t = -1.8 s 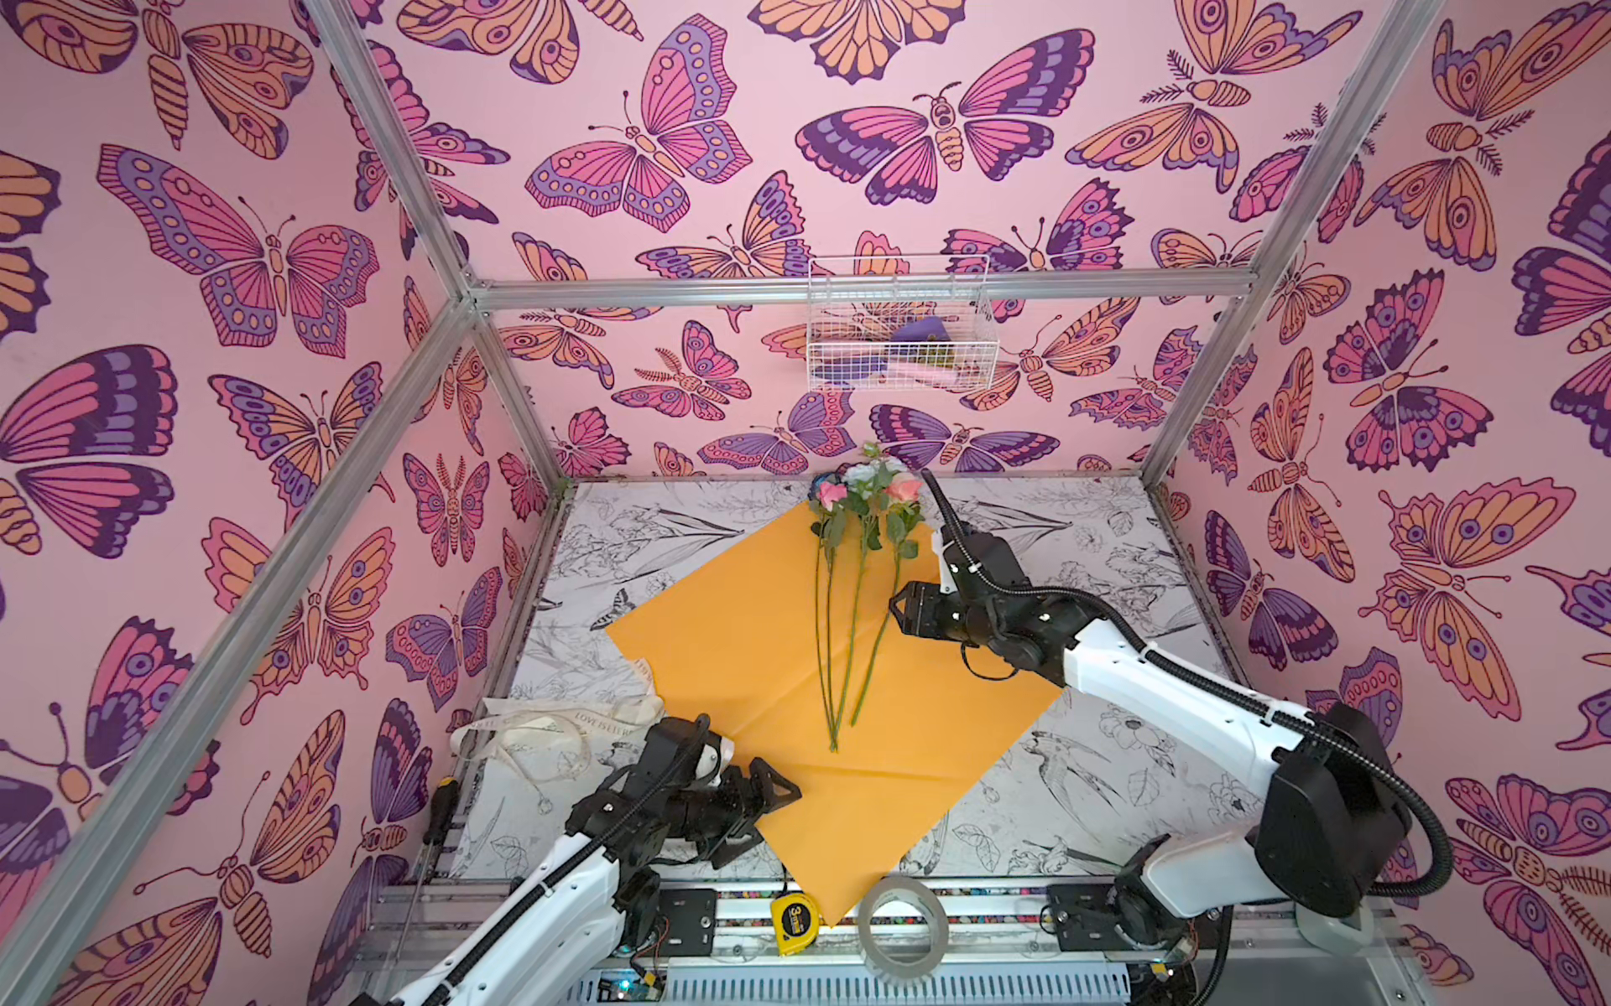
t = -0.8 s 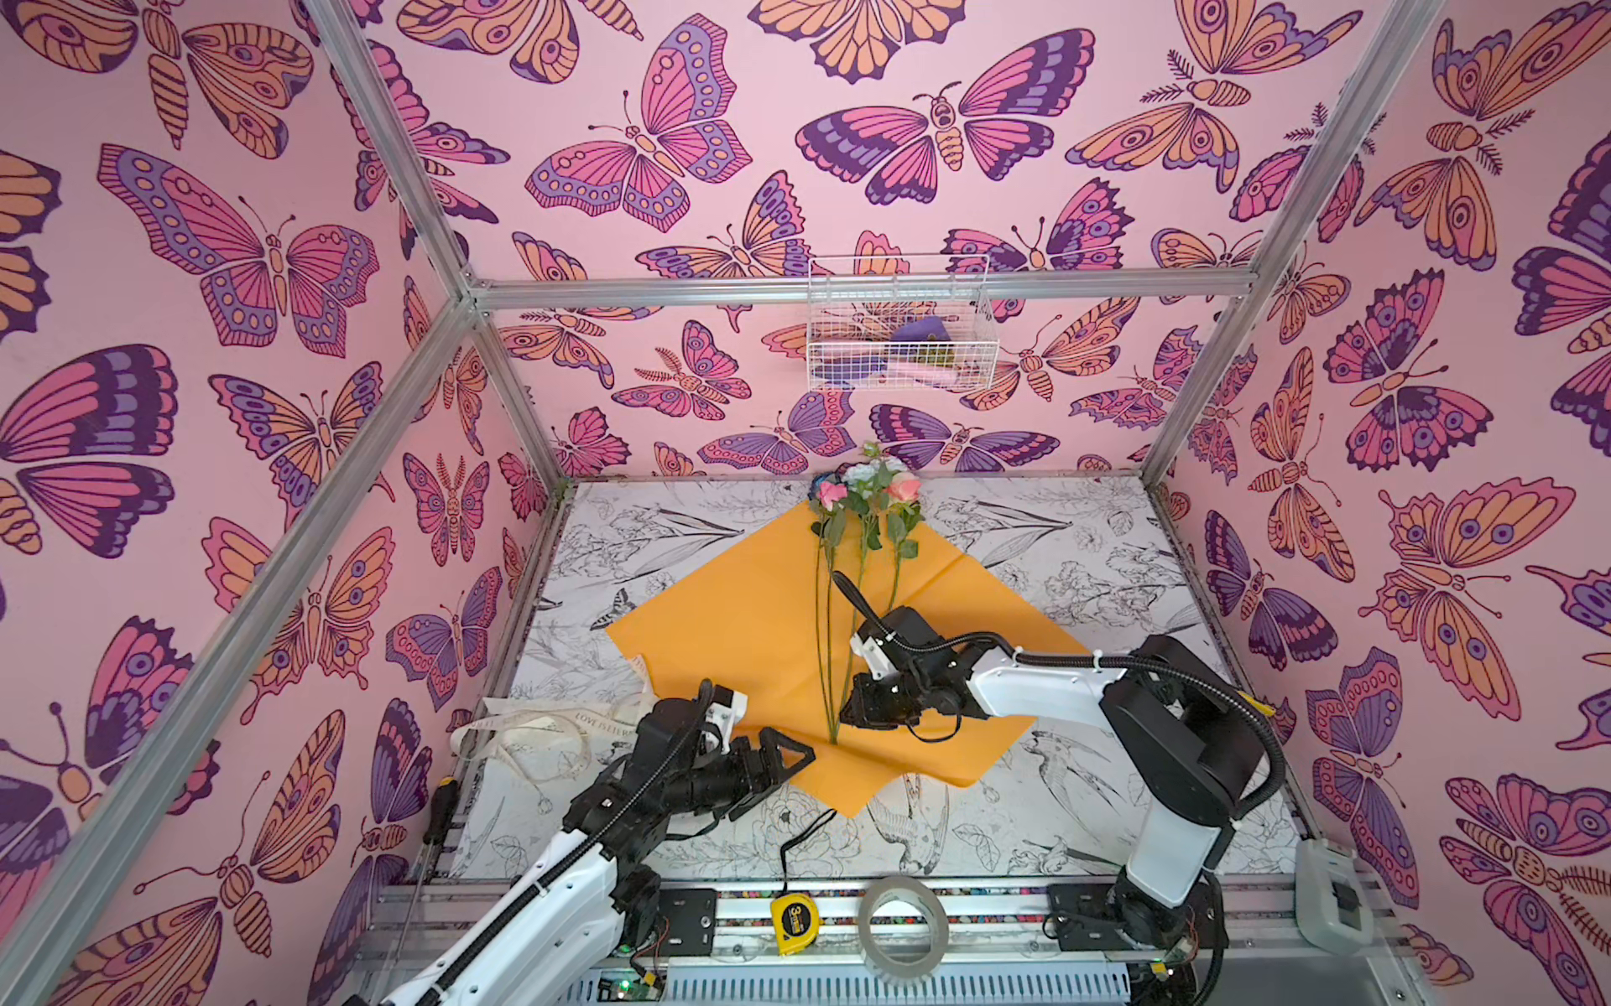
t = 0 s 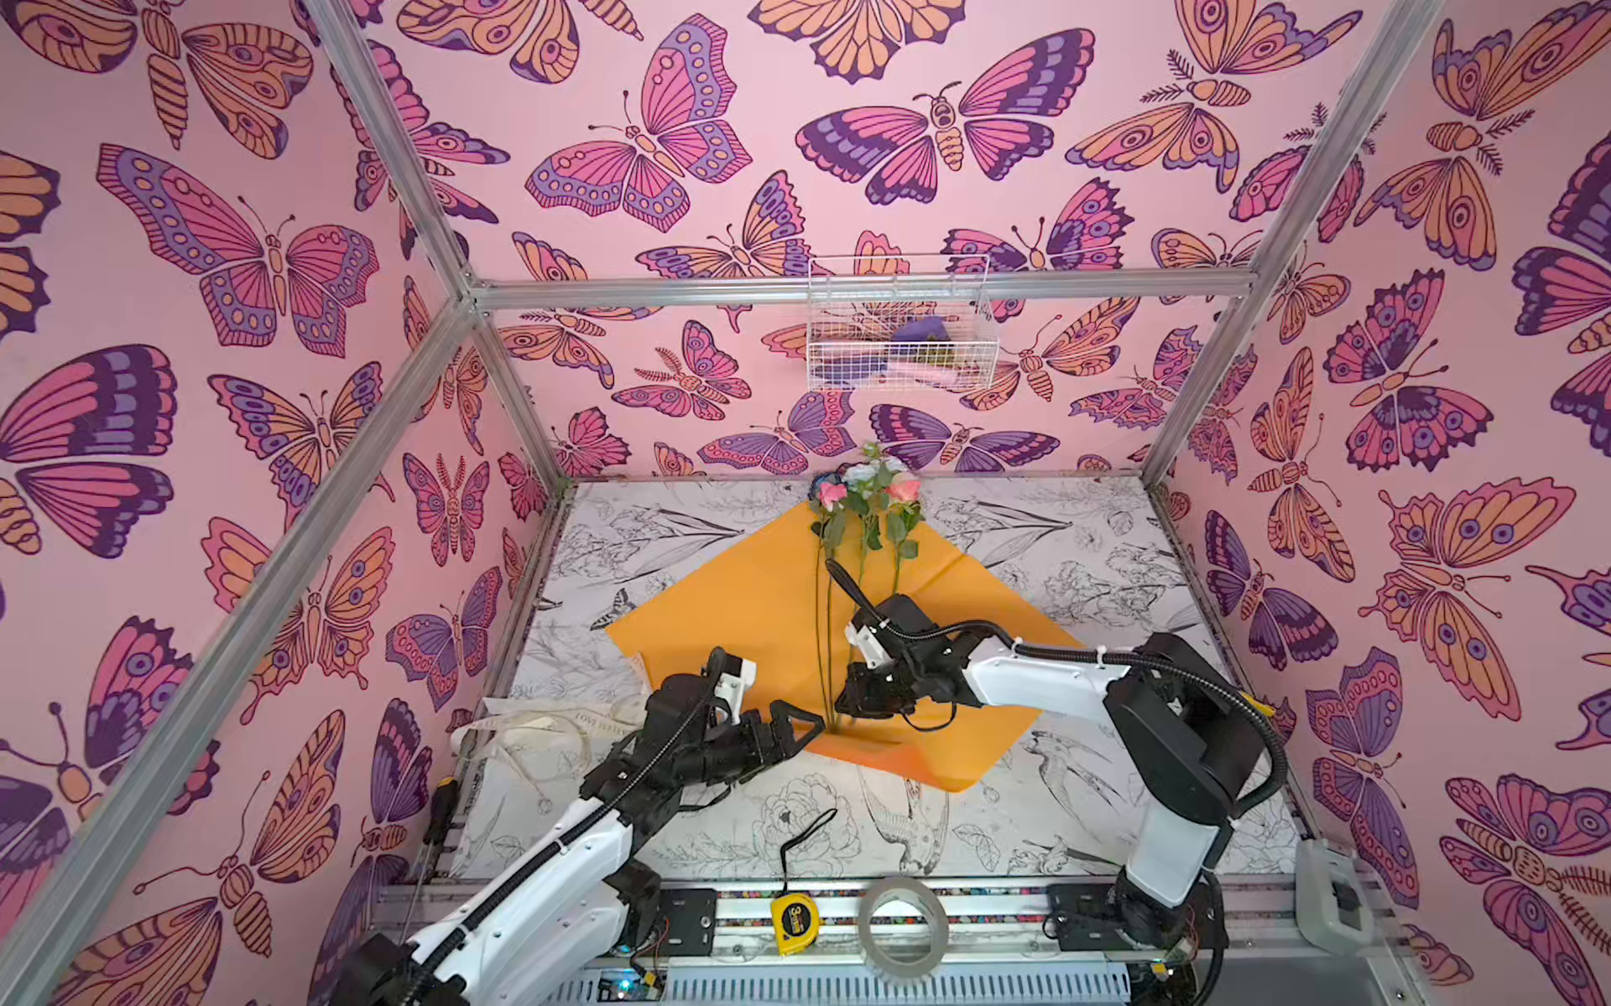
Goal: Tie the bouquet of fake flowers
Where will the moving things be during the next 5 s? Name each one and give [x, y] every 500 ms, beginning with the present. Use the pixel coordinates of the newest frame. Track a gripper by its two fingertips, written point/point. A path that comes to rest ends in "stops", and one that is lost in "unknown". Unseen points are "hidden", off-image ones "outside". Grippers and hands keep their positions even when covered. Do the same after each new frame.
left gripper: [823, 719]/[813, 737] [826, 702]/[815, 719] [826, 702]/[815, 719] [818, 702]/[808, 721] [800, 713]/[788, 735] [754, 701]/[748, 726] [720, 693]/[719, 720] [716, 704]/[709, 728] [711, 715]/[699, 735] [702, 713]/[691, 735] [720, 684]/[706, 706]
right gripper: [836, 704]/[853, 717] [883, 672]/[909, 699] [906, 760]/[946, 802] [895, 760]/[926, 797] [878, 725]/[905, 760] [865, 713]/[895, 747] [856, 709]/[889, 742] [852, 701]/[884, 736] [847, 693]/[879, 731] [838, 680]/[868, 715] [842, 673]/[868, 710]

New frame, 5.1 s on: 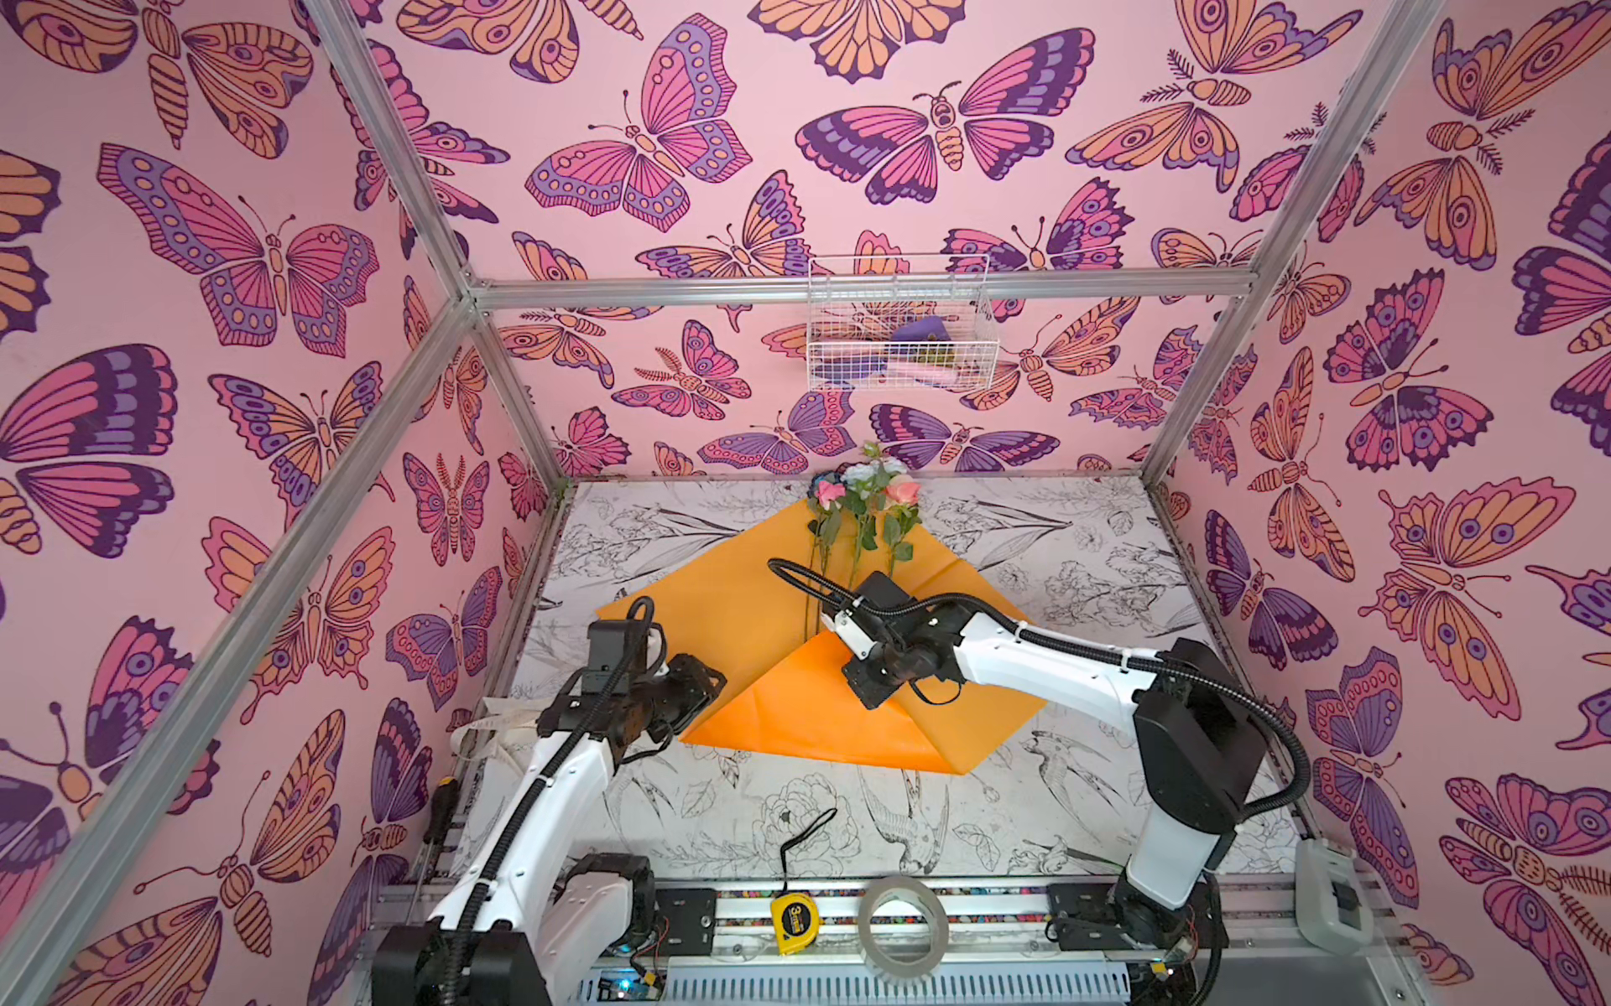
left gripper: [725, 677]/[710, 699] [756, 693]/[743, 714] [759, 717]/[744, 737] [758, 722]/[743, 742] [755, 725]/[741, 745] [753, 727]/[740, 747] [749, 726]/[737, 746] [733, 723]/[723, 743] stops
right gripper: [843, 672]/[868, 709] [843, 678]/[866, 716] [841, 679]/[866, 717] [847, 671]/[868, 709] [828, 702]/[850, 740] [822, 730]/[844, 768] [860, 732]/[880, 771] [884, 734]/[902, 776] [887, 734]/[906, 777] [882, 730]/[898, 773] [846, 710]/[859, 748]

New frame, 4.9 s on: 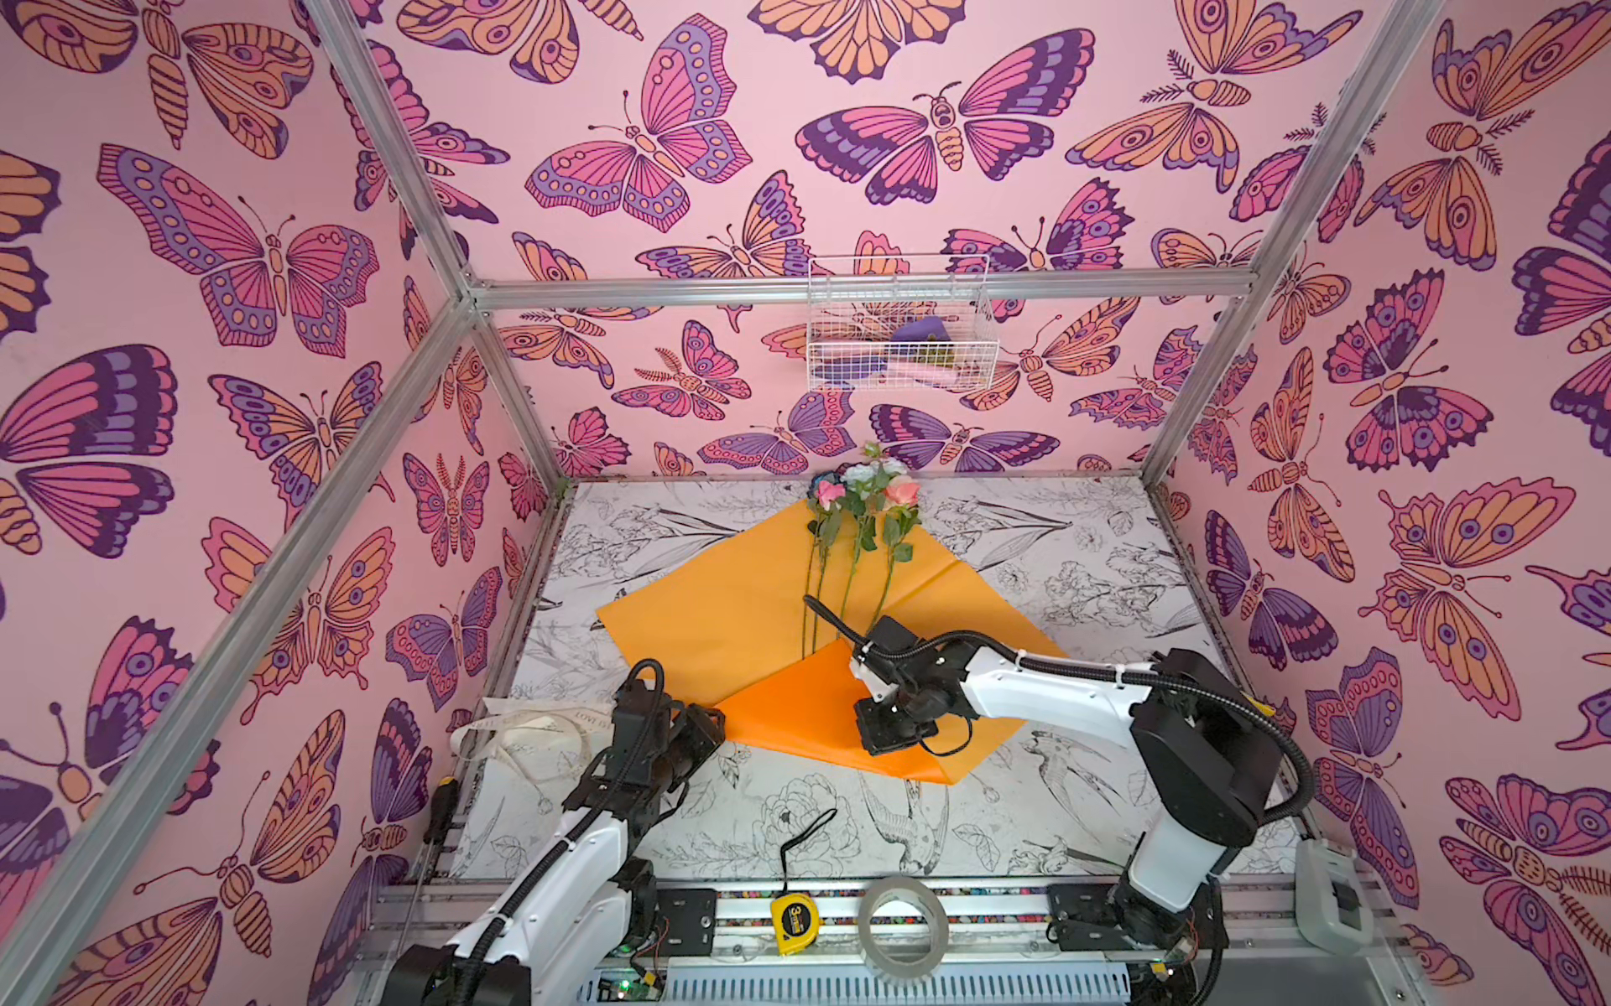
orange wrapping paper: [831, 644] [828, 644] [828, 644] [828, 644] [828, 644] [840, 644] [858, 644] [873, 644] stops
left gripper: [725, 717]/[720, 737] [722, 724]/[717, 747] [728, 719]/[728, 742] [719, 727]/[719, 747] [711, 734]/[711, 752] [720, 727]/[719, 753] [741, 712]/[738, 751] [759, 697]/[755, 748] [770, 689]/[765, 742] [784, 683]/[776, 735] [802, 680]/[790, 726]
right gripper: [856, 712]/[871, 752] [808, 702]/[810, 732] [793, 707]/[790, 737] [783, 708]/[780, 738] [774, 709]/[769, 739] [770, 708]/[765, 738] [770, 706]/[765, 734] [770, 702]/[765, 729] [784, 688]/[779, 714] [801, 669]/[797, 694] [817, 629]/[817, 654]

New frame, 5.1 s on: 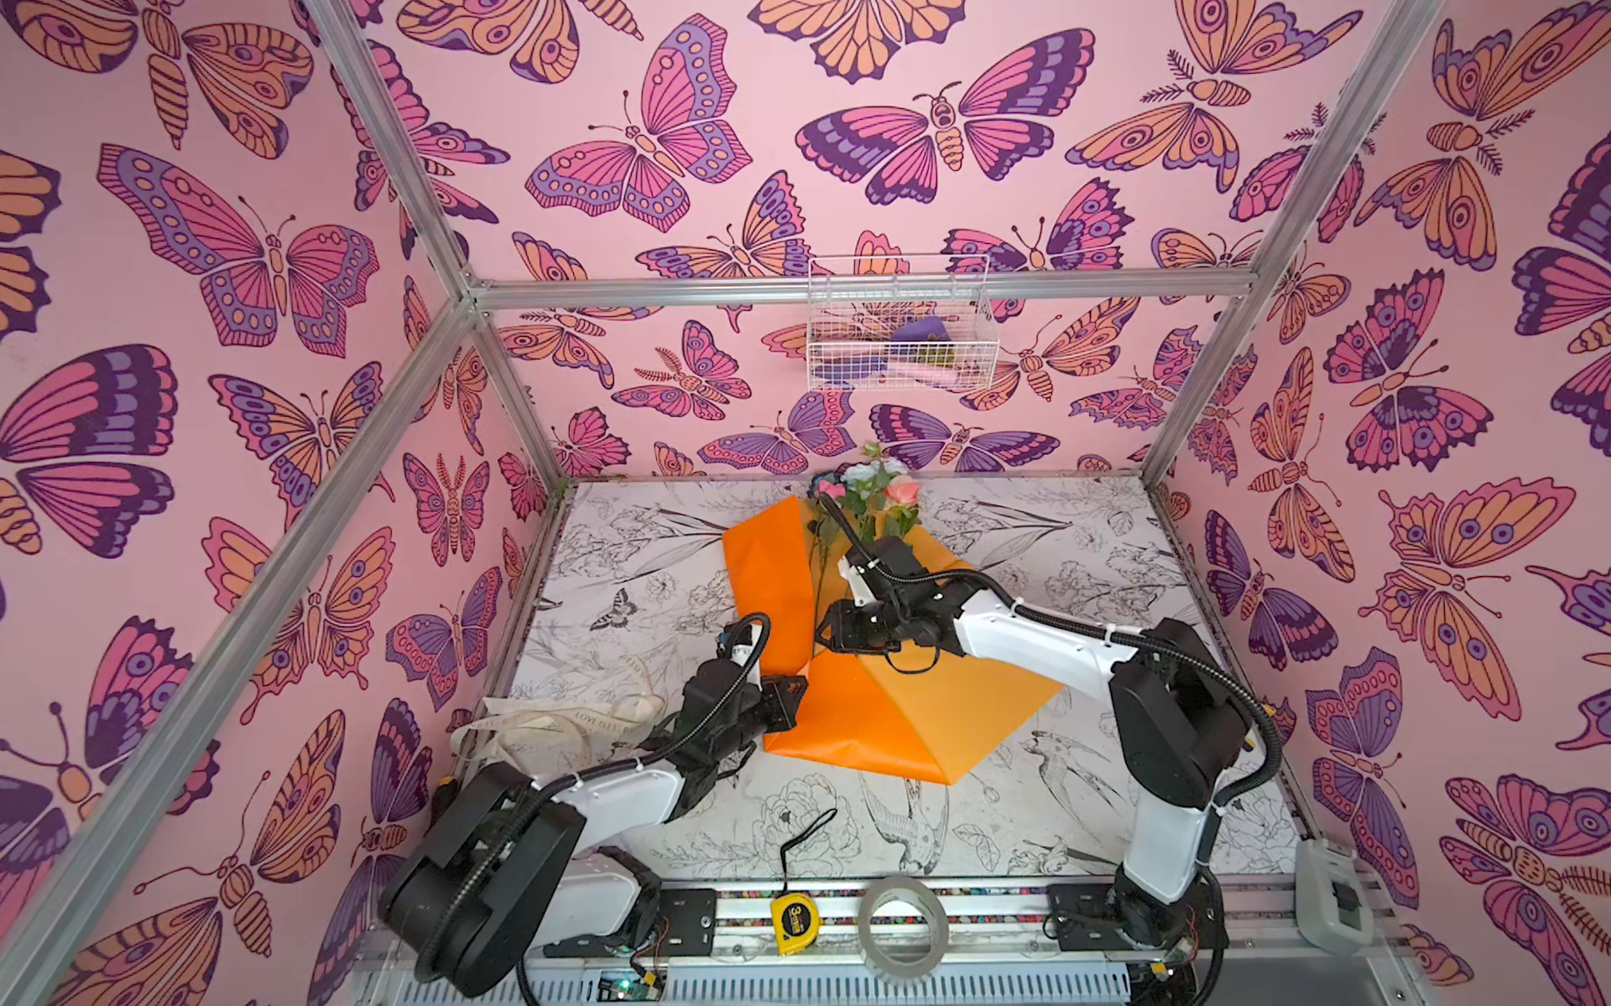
left gripper: [805, 679]/[793, 724] [811, 682]/[798, 727] [814, 685]/[798, 727] [797, 687]/[782, 731] [790, 699]/[778, 737] [784, 712]/[775, 743] [776, 714]/[770, 742] [766, 700]/[762, 729] [758, 677]/[754, 706] [754, 639]/[745, 668] [749, 601]/[736, 629]
right gripper: [821, 621]/[821, 646] [807, 609]/[814, 633] [813, 611]/[817, 641] [817, 615]/[820, 647] [826, 619]/[830, 652] [835, 624]/[840, 656] [831, 637]/[836, 669] [807, 663]/[811, 696] [793, 679]/[795, 712] stops

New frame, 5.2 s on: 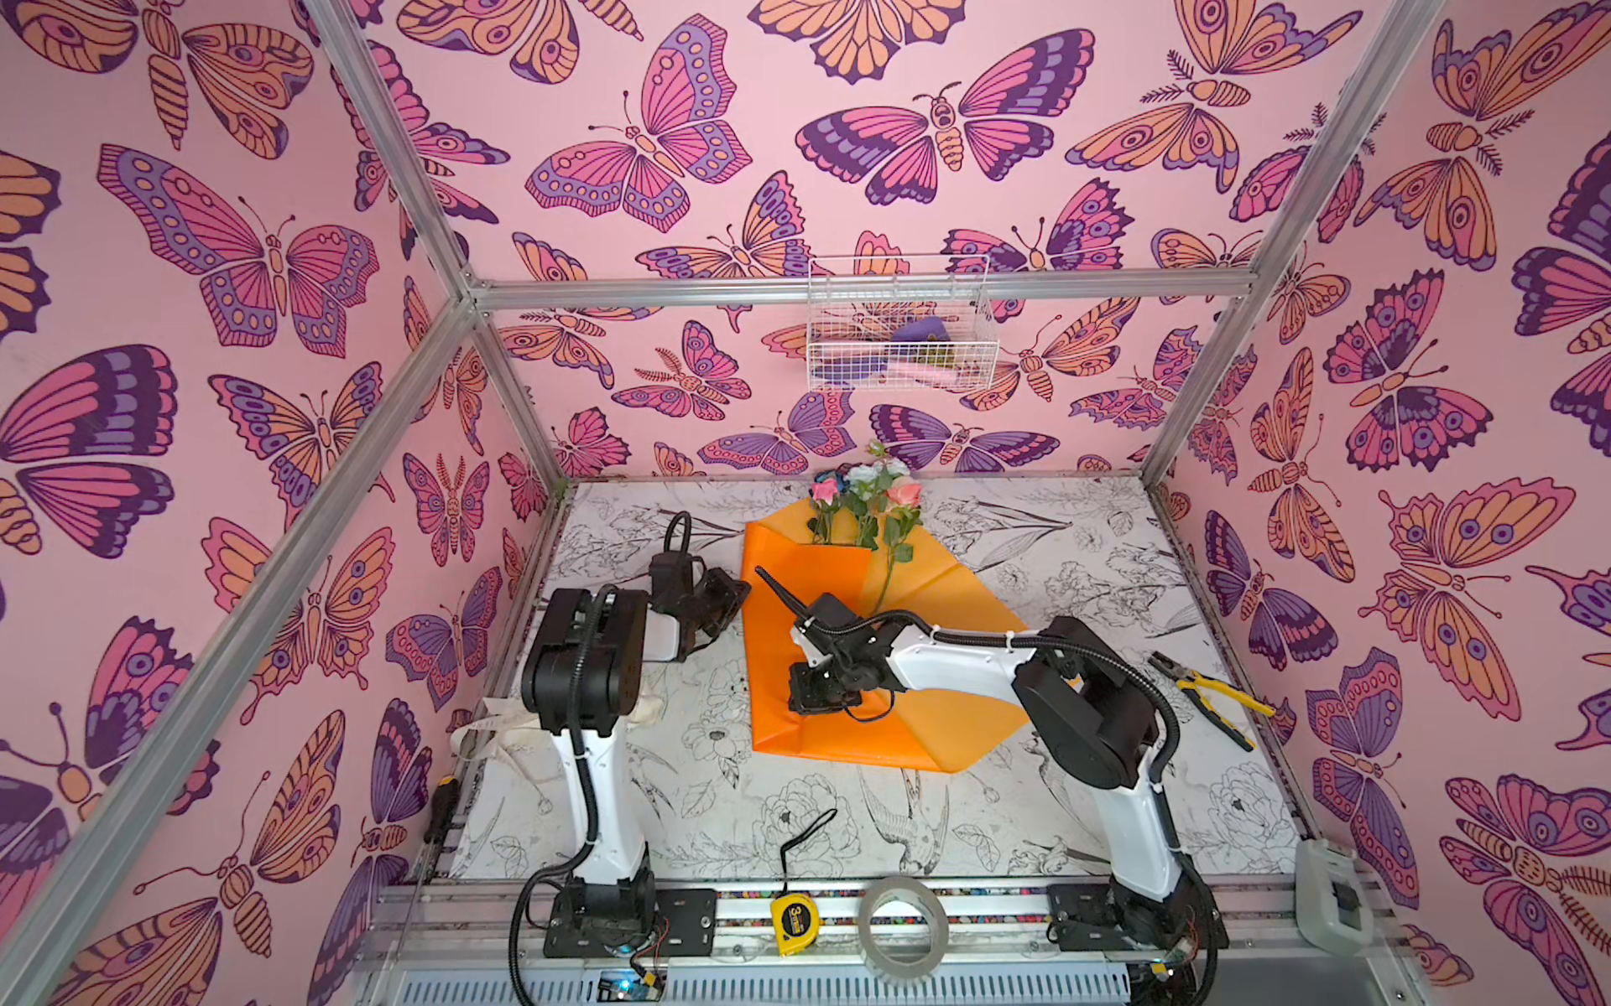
orange wrapping paper: [876, 644] [874, 644] [873, 644] [877, 644] [882, 644] [888, 644] [897, 641] [906, 637] [916, 634] [901, 632] [886, 630]
left gripper: [748, 586]/[733, 614] [748, 544]/[735, 568] [736, 522]/[725, 544] [722, 562]/[710, 587] [752, 644]/[744, 669] [776, 686]/[773, 711] [798, 697]/[794, 721] [821, 705]/[813, 726] [843, 712]/[833, 732] [853, 705]/[842, 725] [863, 699]/[851, 717]
right gripper: [790, 679]/[793, 712] [788, 679]/[789, 710] [788, 679]/[786, 709] [792, 675]/[789, 701] [845, 704]/[855, 727] [901, 748]/[915, 769] [930, 740]/[944, 762] [953, 720]/[965, 743] [977, 699]/[987, 724] [965, 679]/[971, 706] [953, 658]/[956, 688]

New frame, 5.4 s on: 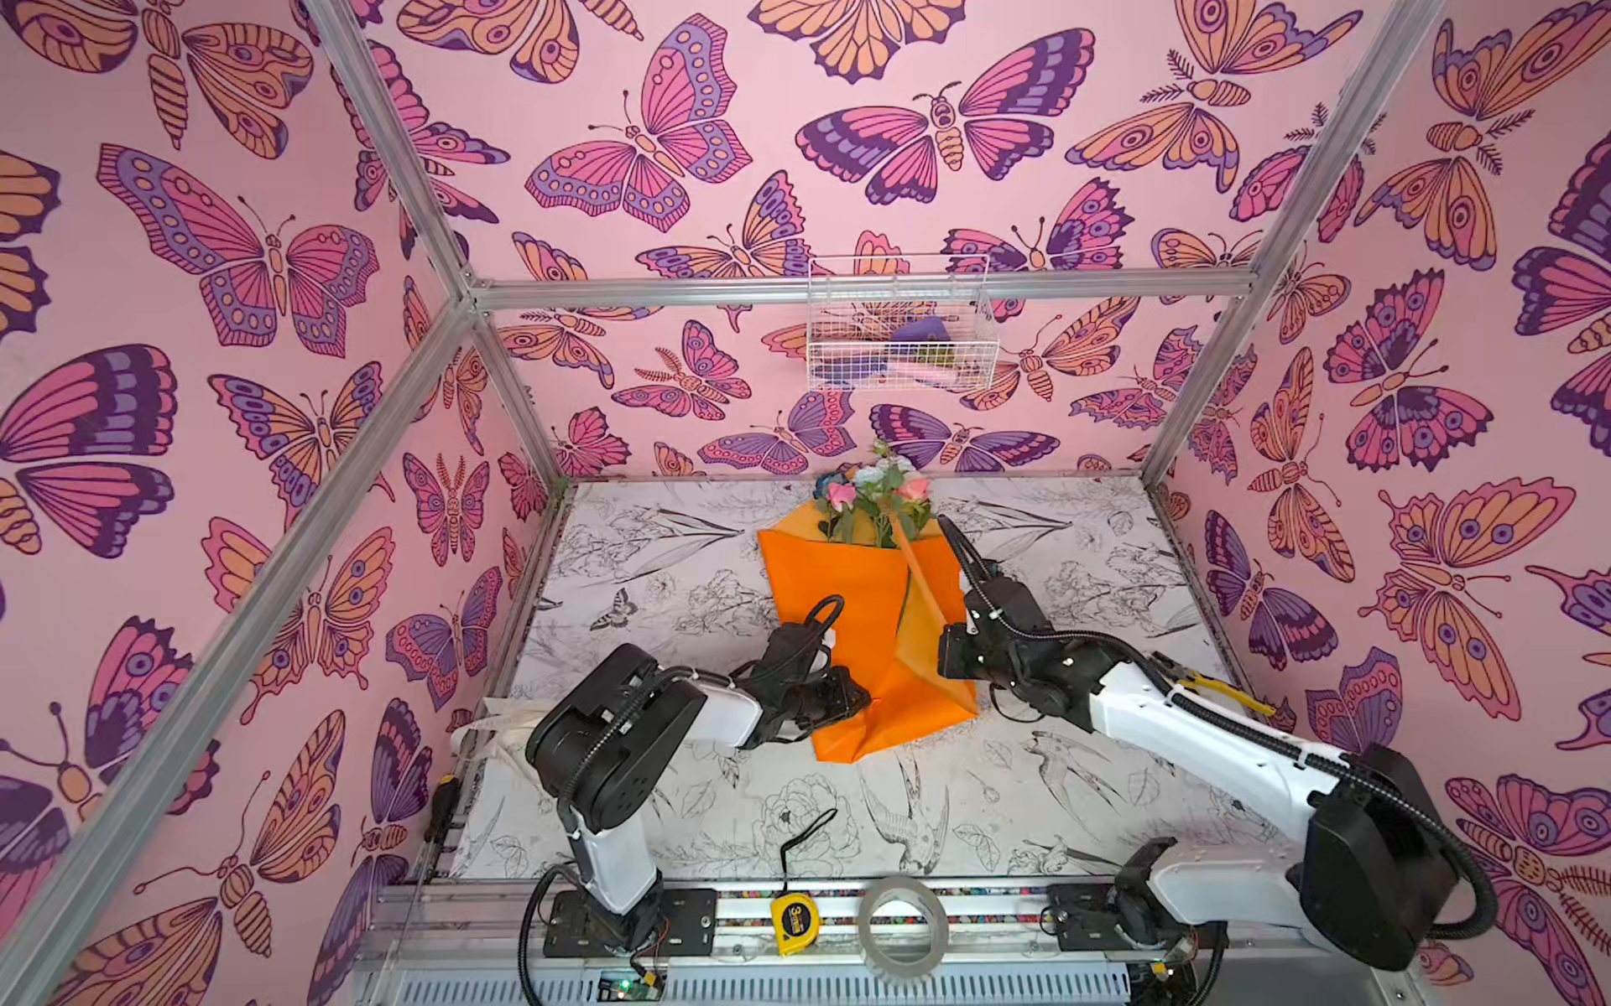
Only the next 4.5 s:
left gripper: [871, 694]/[858, 712] [873, 694]/[861, 714] [901, 734]/[886, 752] [903, 736]/[888, 752] [904, 738]/[889, 753] [905, 739]/[890, 757] [893, 732]/[877, 751] [854, 710]/[842, 733] [805, 693]/[802, 720] [805, 692]/[801, 717]
right gripper: [944, 641]/[944, 674] [979, 674]/[979, 707] [977, 674]/[977, 707] [977, 672]/[977, 703] [959, 648]/[957, 679] [916, 621]/[915, 654] [893, 620]/[890, 653] [884, 616]/[882, 648] [850, 618]/[853, 652] [805, 629]/[815, 666]

